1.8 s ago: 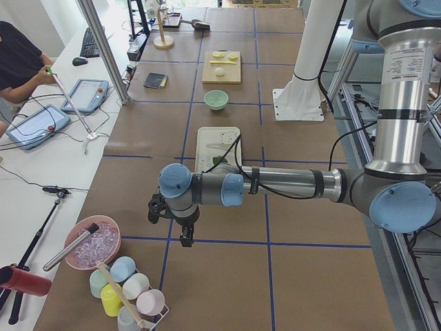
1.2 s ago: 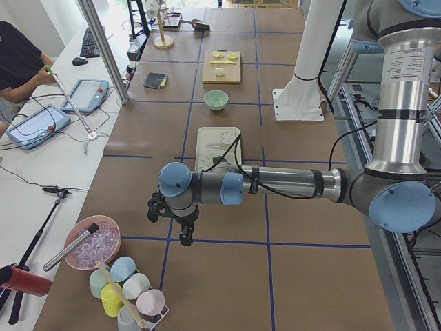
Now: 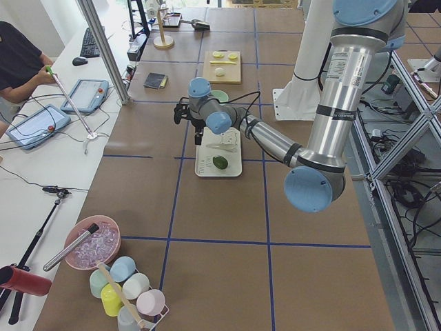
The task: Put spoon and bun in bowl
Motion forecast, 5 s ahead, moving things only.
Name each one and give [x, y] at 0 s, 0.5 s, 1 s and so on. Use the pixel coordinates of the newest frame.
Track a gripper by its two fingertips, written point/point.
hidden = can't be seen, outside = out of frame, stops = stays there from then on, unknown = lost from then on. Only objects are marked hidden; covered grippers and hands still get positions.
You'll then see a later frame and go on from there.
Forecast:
white spoon: [220, 146] [220, 146] [220, 146] [220, 146] [220, 146] [220, 146] [220, 146] [222, 139] [217, 130] [212, 119] [208, 112]
robot's left gripper: [199, 145]/[202, 128] [210, 146]/[210, 132] [213, 150]/[214, 137] [213, 151]/[214, 139] [214, 150]/[214, 140] [215, 149]/[215, 141] [215, 147]/[215, 144] [217, 141]/[217, 140] [213, 128]/[213, 127] [204, 118]/[204, 117] [203, 114]/[203, 113]
robot's right gripper: [210, 4]/outside [205, 13]/[205, 9] [204, 20]/[205, 16] [203, 27]/[205, 23] [204, 36]/[206, 31] [205, 42]/[206, 37] [206, 48]/[207, 43] [207, 54]/[208, 48] [210, 68]/[211, 61] [213, 75]/[214, 67] [215, 75]/[216, 67]

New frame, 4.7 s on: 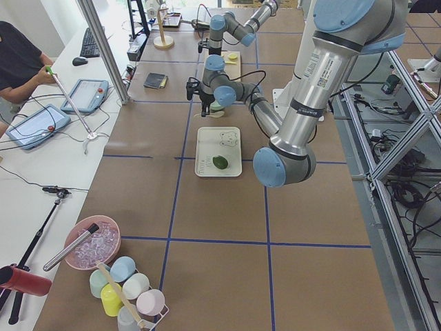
white spoon: [209, 115] [207, 110] [204, 105] [201, 100] [206, 97] [211, 97] [214, 99] [214, 99] hidden hidden hidden
robot's left gripper: [204, 116]/[204, 115] [202, 112]/[202, 112] [200, 109]/[200, 108] [195, 101]/[195, 100] [199, 95]/[199, 94] [206, 95]/[206, 94] [207, 99]/[206, 94] [201, 104]/[198, 90] [188, 113]/[189, 99] [176, 129]/[180, 115] [169, 136]/[175, 123]
robot's right gripper: [213, 75]/[215, 67] [216, 75]/[218, 67] [218, 74]/[218, 71] [217, 72]/[217, 71] [214, 65]/[214, 64] [213, 64]/[213, 64] [213, 64]/[213, 64] [212, 67]/[212, 66] [212, 77]/[212, 77] [213, 89]/[213, 89] [215, 92]/[215, 91]

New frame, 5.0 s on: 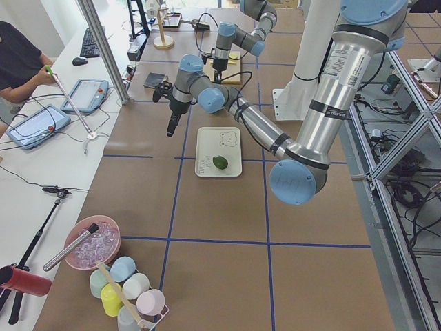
robot's left gripper: [170, 136]/[175, 123] [166, 144]/[173, 130] [161, 167]/[171, 153] [170, 201]/[181, 183] [181, 216]/[191, 195] [187, 222]/[196, 201] [192, 225]/[200, 202] [193, 226]/[201, 203] [194, 227]/[201, 204] [194, 229]/[201, 206] [195, 234]/[201, 210]
robot's right gripper: [215, 92]/[215, 91] [215, 93]/[215, 88] [214, 82]/[213, 76] [211, 62]/[210, 54] [205, 39]/[203, 32] [210, 21]/[207, 15] [218, 8]/[215, 2] [221, 5]/outside stops

